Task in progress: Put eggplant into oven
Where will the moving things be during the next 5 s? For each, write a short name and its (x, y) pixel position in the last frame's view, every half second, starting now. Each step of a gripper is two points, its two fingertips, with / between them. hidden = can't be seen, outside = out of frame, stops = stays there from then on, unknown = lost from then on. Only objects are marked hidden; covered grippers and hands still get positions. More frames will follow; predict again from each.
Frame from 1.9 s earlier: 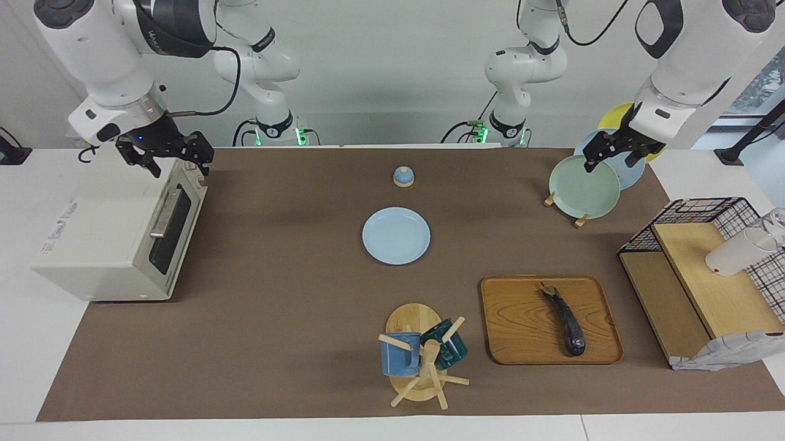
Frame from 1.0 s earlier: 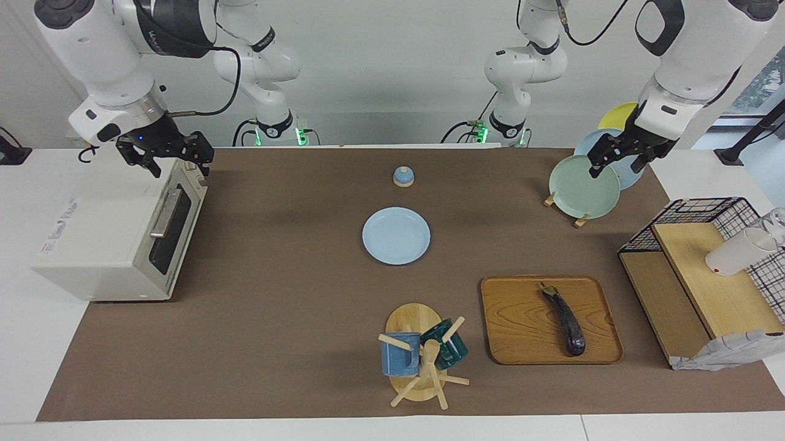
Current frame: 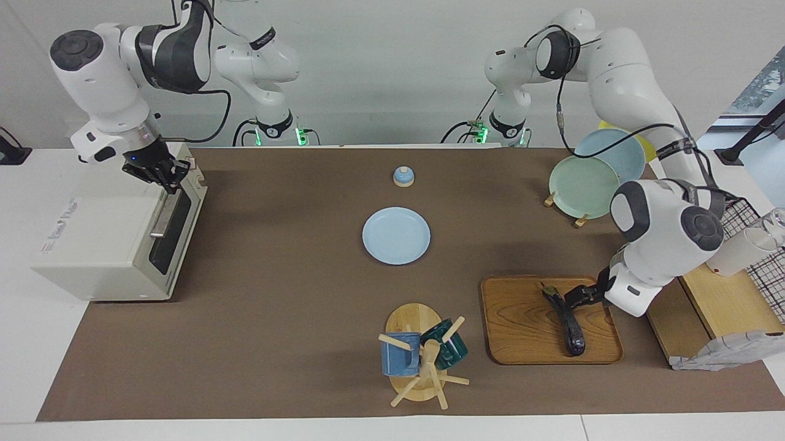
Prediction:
dark purple eggplant: (565, 320) (565, 320) (565, 320) (565, 320) (542, 289) (497, 227) (445, 215) (412, 218) (404, 225) (404, 230) (405, 232)
oven door with glass window: (175, 230) (175, 230) (179, 232) (194, 238) (208, 244) (212, 248) stops
robot's left gripper: (571, 312)/(604, 307) (556, 326)/(589, 322) (559, 327)/(590, 323) (563, 328)/(575, 327) (557, 314)/(569, 313) (502, 229)/(515, 228) (434, 221)/(446, 222) (404, 223)/(416, 224) (397, 232)/(408, 233) (404, 231)/(435, 232) (499, 224)/(535, 225)
robot's right gripper: (172, 192)/(172, 192) (172, 203)/(173, 203) (172, 207)/(173, 207) (226, 227)/(227, 227) (247, 248)/(247, 248) (258, 254)/(258, 255) (282, 250)/(282, 250) (280, 247)/(293, 250) (279, 245)/(294, 249) (283, 243)/(299, 246) (345, 225)/(365, 227)

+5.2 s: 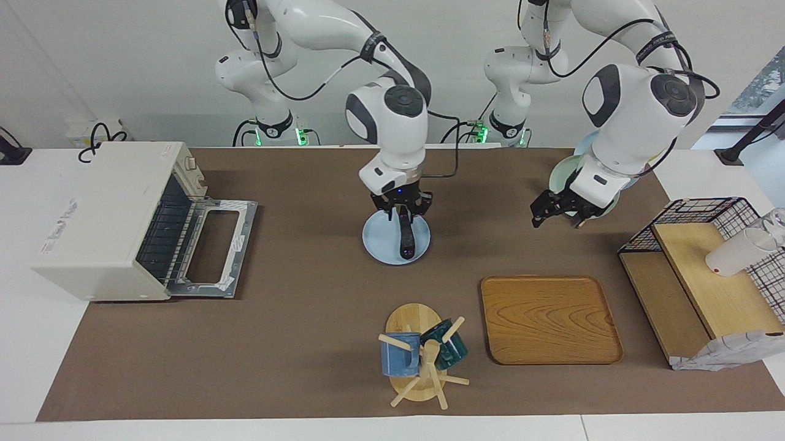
dark purple eggplant: (405, 232) (405, 232) (405, 232) (404, 231) (393, 227) (353, 223) (276, 224) (198, 232) (167, 244) stops
light blue plate: (396, 235) (396, 235) (396, 235) (396, 235) (385, 230) (345, 226) (267, 225) (193, 227) (165, 239) (168, 238) (171, 237)
robot's left gripper: (538, 225)/(574, 224) (560, 215)/(598, 215) (570, 185)/(611, 184) (575, 184)/(613, 182) stops
robot's right gripper: (391, 220)/(411, 222) (430, 225)/(449, 227) (420, 232)/(438, 232) (422, 230)/(432, 230) (423, 230)/(425, 230) (397, 223)/(398, 223) (301, 220)/(302, 220) (232, 223)/(233, 223) (200, 232)/(201, 231) (198, 231)/(205, 231) (197, 230)/(209, 229)

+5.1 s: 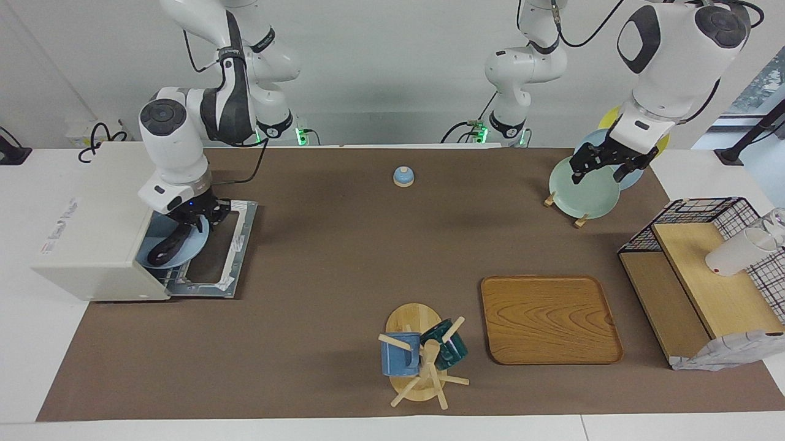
light blue plate: (172, 236) (172, 236) (172, 236) (172, 236) (169, 235) (156, 236) (143, 238) stops
oven door with glass window: (213, 249) (213, 249) (213, 249) (213, 249) (211, 246) (196, 239) (178, 232) stops
robot's right gripper: (203, 230)/(213, 229) (251, 245)/(251, 245) (261, 257)/(261, 257) (256, 256)/(256, 256) (248, 256)/(248, 256) (218, 240)/(219, 240) (168, 223)/(168, 223) (166, 187)/(166, 187) (187, 183)/(193, 183) (166, 171)/(207, 171) (159, 170)/(204, 171)

